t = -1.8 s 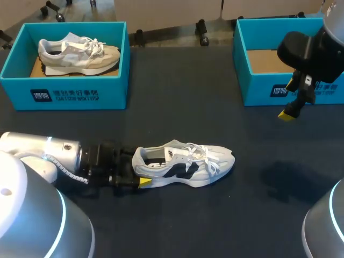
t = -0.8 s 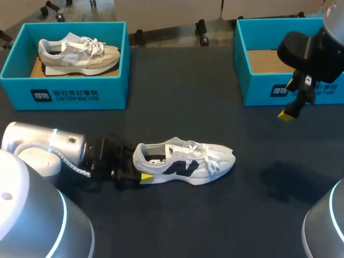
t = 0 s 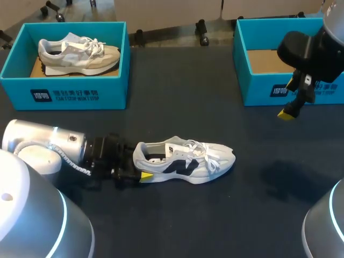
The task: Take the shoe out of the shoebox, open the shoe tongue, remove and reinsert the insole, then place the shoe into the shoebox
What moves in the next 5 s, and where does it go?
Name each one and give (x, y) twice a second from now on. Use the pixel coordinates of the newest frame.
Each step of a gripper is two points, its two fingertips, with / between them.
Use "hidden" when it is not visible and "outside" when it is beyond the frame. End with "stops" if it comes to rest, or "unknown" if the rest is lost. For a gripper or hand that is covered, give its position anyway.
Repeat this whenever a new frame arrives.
robot's right gripper: (282, 117)/(289, 91) (257, 100)/(278, 84) (222, 99)/(252, 90) (198, 112)/(228, 104) (190, 125)/(220, 114) (186, 123)/(216, 112) (179, 128)/(211, 123) (171, 137)/(202, 132) (164, 140)/(193, 135) (159, 147)/(188, 141) (160, 158)/(187, 151)

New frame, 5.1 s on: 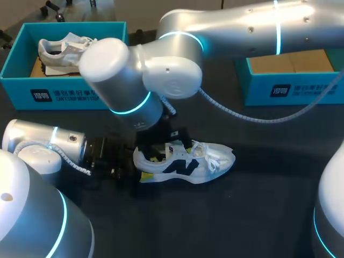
robot's right gripper: (160, 159)/(187, 152) (168, 162)/(195, 153) (178, 156)/(203, 148) (192, 148)/(200, 146) (209, 149)/(210, 149) (220, 154)/(221, 154) (216, 158)/(230, 155) (205, 142)/(232, 137) (180, 127)/(205, 112) (172, 123)/(181, 115) (168, 127)/(168, 127)

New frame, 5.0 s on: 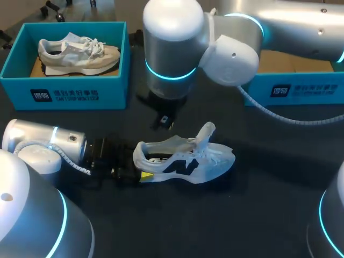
robot's right gripper: (168, 127)/(168, 127) (163, 138)/(163, 138) (163, 138)/(163, 138) (167, 147)/(167, 147) (171, 153)/(171, 153) (171, 161)/(171, 161) (171, 156)/(171, 155) (170, 162)/(173, 153) (170, 162)/(172, 152) (170, 166)/(171, 159) (173, 166)/(173, 164)

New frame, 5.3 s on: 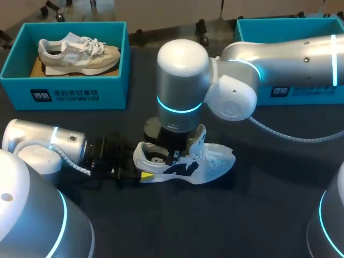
black insole: (184, 163) (185, 160) (184, 155) (182, 151) (176, 148) (173, 147) (173, 147) (173, 147) (173, 147) (173, 147) (171, 143)
robot's right gripper: (175, 164)/(175, 164) (179, 156)/(179, 156) (179, 146)/(179, 145) (174, 137)/(174, 137) (164, 134)/(164, 134) (159, 137)/(160, 129) (162, 134)/(164, 124) (158, 133)/(161, 124) (153, 138)/(155, 130) (152, 143)/(153, 135) (150, 137)/(150, 137)

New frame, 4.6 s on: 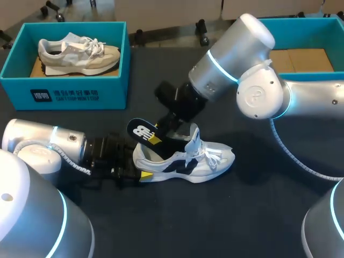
black insole: (173, 147) (170, 142) (167, 121) (170, 93) (172, 88) (171, 78) (173, 63) (170, 51) (175, 54) (181, 61) (186, 67)
robot's right gripper: (151, 142)/(153, 136) (149, 132)/(150, 131) (151, 99)/(152, 98) (157, 69)/(157, 68) (161, 61)/(161, 60) (156, 57)/(157, 56) (157, 43)/(158, 42) (154, 29)/(154, 29) (163, 30)/(163, 29) (170, 37)/(170, 37) (175, 43)/(175, 43)

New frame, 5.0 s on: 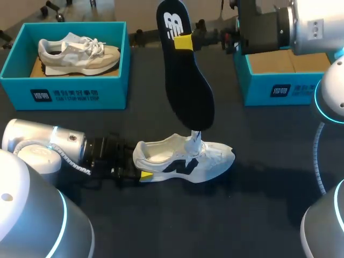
black insole: (186, 67) (186, 67) (197, 65) (217, 68) (220, 90) (217, 92) stops
robot's left gripper: (153, 154)/(152, 174) (153, 154)/(152, 174) (153, 154)/(152, 174) (153, 154)/(152, 174) (153, 154)/(152, 174) (153, 154)/(152, 174) (150, 152)/(149, 175) (146, 146)/(144, 171) (144, 145)/(142, 170) (145, 141)/(141, 167) (146, 138)/(143, 164)
robot's right gripper: (175, 43)/(175, 43) (175, 43)/(175, 43) (187, 39)/(187, 39) (210, 36)/(210, 36) (211, 55)/(211, 56) (207, 58)/(207, 59) stops

